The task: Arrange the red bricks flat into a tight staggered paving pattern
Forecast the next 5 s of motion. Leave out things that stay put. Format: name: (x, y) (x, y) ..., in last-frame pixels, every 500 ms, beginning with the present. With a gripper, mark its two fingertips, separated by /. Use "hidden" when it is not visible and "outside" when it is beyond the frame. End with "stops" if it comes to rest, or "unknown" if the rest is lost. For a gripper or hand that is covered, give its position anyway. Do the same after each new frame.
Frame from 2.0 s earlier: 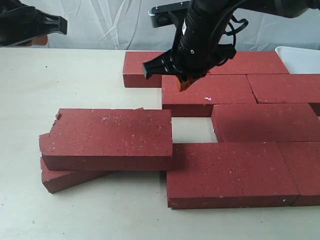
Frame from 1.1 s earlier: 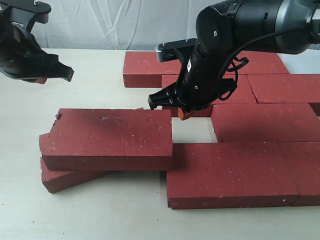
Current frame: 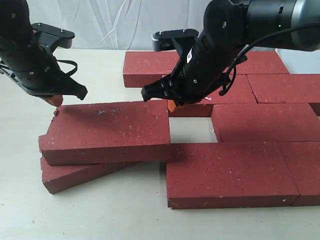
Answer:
red brick with chipped corner: (107, 132) (107, 134) (110, 130) (112, 126) (121, 115) (150, 83) (165, 73) (170, 79) stops
robot's left gripper: (60, 104)/(60, 104) (46, 92)/(46, 92) (46, 111)/(46, 111) (58, 127)/(58, 127) (65, 110)/(65, 110) (104, 70)/(104, 70) (123, 63)/(124, 63) (108, 70)/(109, 70) (93, 65)/(93, 65) (56, 41)/(57, 41) (47, 89)/(47, 89)
robot's right gripper: (171, 110)/(171, 110) (182, 103)/(182, 103) (181, 124)/(181, 124) (173, 136)/(173, 136) (179, 115)/(179, 115) (207, 72)/(207, 72) (216, 75)/(216, 75) (223, 76)/(223, 76) (234, 72)/(234, 72) (243, 58)/(243, 58) (184, 76)/(184, 76)

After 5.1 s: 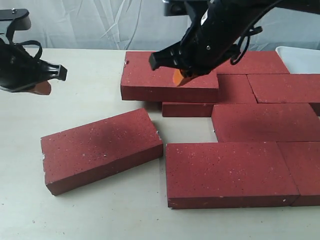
red brick: (102, 150) (102, 150) (102, 150) (101, 149) (100, 148) (99, 147) (96, 145) (96, 145) (96, 145) (100, 143) (104, 140)
robot's left gripper: (49, 91)/(50, 91) (31, 102)/(31, 102) outside outside outside outside outside outside (3, 122)/(3, 122) (37, 146)/(37, 146) (60, 143)/(60, 143)
robot's right gripper: (176, 84)/(176, 84) (141, 128)/(141, 128) (68, 194)/(68, 194) (50, 195)/(50, 195) (45, 202)/(45, 202) (38, 185)/(38, 185) (32, 172)/(32, 172) (40, 158)/(40, 158) (72, 180)/(72, 180) (87, 175)/(87, 175) (94, 167)/(94, 167)

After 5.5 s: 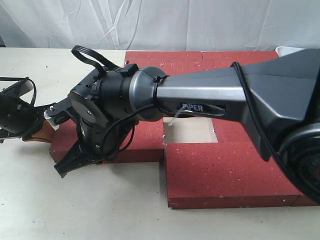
red brick: (109, 138) (109, 137) (109, 136) (111, 134) (113, 133) (115, 132) (117, 131) (117, 131) (117, 131) (121, 131) (133, 131)
robot's left gripper: (60, 141)/(60, 141) (59, 141)/(60, 141) (59, 141)/(60, 141) (60, 140)/(60, 140) (63, 136)/(64, 136) (66, 132)/(66, 132) (62, 129)/(62, 129) (59, 125)/(59, 125) (62, 132)/(62, 131) (74, 130)/(74, 130) (83, 126)/(84, 126)
robot's right gripper: (98, 162)/(98, 162) (111, 168)/(111, 168) (118, 159)/(118, 159) (120, 155)/(120, 155) (108, 159)/(108, 159) (104, 156)/(104, 156) (102, 152)/(102, 152) (152, 108)/(152, 108) (210, 100)/(210, 100) (227, 83)/(227, 83) (225, 83)/(225, 83)

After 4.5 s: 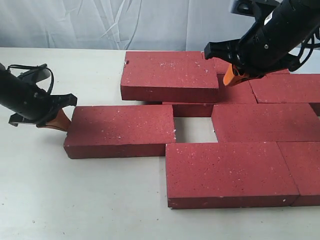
red brick: (121, 131) (132, 131) (147, 131) (157, 130) (163, 130) (166, 129) stops
robot's left gripper: (72, 129)/(72, 129) (83, 126)/(83, 126) (98, 132)/(98, 132) (107, 128)/(108, 128) (113, 126)/(113, 126) (117, 123)/(117, 123) (118, 123)/(118, 123) (110, 123)/(110, 123) (100, 101)/(100, 101) (106, 69)/(106, 69) (117, 76)/(117, 76)
robot's right gripper: (227, 83)/(227, 83) (225, 83)/(225, 83) (225, 83)/(225, 83) (225, 83)/(225, 83) (225, 83)/(225, 83) (225, 83)/(225, 83) (225, 82)/(225, 82) (225, 80)/(225, 80) (229, 73)/(229, 73) (247, 66)/(247, 66) (233, 80)/(233, 80)

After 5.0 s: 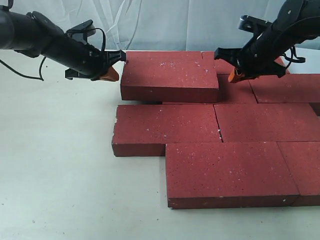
red brick with chipped corner: (170, 79) (169, 79) (167, 75) (148, 62) (105, 59) (70, 66) (59, 86) (65, 88) (65, 95) (64, 98) (64, 98)
robot's left gripper: (118, 77)/(118, 77) (121, 77)/(121, 77) (122, 68)/(122, 68) (104, 59)/(104, 59) (54, 60)/(54, 60) (18, 76)/(19, 75) (14, 77)/(14, 77) (18, 88)/(19, 88) (18, 95)/(18, 95) (14, 96)/(14, 96) (10, 91)/(10, 91)
robot's right gripper: (232, 80)/(232, 80) (223, 81)/(223, 81) (216, 82)/(216, 82) (200, 69)/(200, 69) (153, 55)/(153, 55) (114, 58)/(114, 58) (110, 97)/(110, 97) (111, 90)/(111, 90) (114, 91)/(114, 91) (117, 91)/(117, 91) (137, 79)/(137, 79)

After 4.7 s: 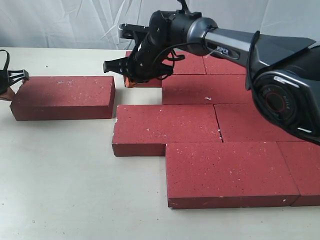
red brick with chipped corner: (64, 98) (64, 98) (64, 98) (64, 98) (64, 98) (64, 98) (64, 98) (71, 95) (76, 93) stops
robot's left gripper: (13, 96)/(14, 96) (2, 80)/(2, 80) (38, 80)/(38, 80) (5, 86)/(5, 86) (9, 103)/(10, 103) (9, 102)/(10, 102) (8, 96)/(9, 96) (19, 106)/(19, 106) (29, 104)/(30, 104) (51, 66)/(51, 66) (103, 85)/(103, 85)
robot's right gripper: (128, 86)/(128, 86) (144, 72)/(144, 72) (181, 98)/(181, 98) (195, 87)/(195, 87) (196, 83)/(196, 83) (196, 83)/(196, 83) (196, 83)/(196, 83) (196, 82)/(196, 82) stops

